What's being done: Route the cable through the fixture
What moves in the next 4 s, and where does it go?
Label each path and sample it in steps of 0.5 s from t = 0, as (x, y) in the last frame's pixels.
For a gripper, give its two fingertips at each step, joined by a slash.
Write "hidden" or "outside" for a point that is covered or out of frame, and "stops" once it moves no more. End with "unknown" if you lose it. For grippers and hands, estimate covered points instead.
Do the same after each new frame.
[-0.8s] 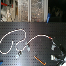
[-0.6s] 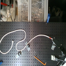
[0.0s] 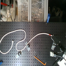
white cable with red band: (24, 40) (24, 40) (24, 39) (24, 39) (24, 39) (24, 39) (24, 38) stops
robot's right gripper: (60, 31)/(60, 31) (59, 29)/(59, 29) (58, 28)/(58, 28) (56, 26)/(56, 26) (53, 26)/(53, 25) (52, 26)/(52, 25) (50, 26)/(51, 25) (50, 26)/(50, 25) (48, 25)/(48, 25)

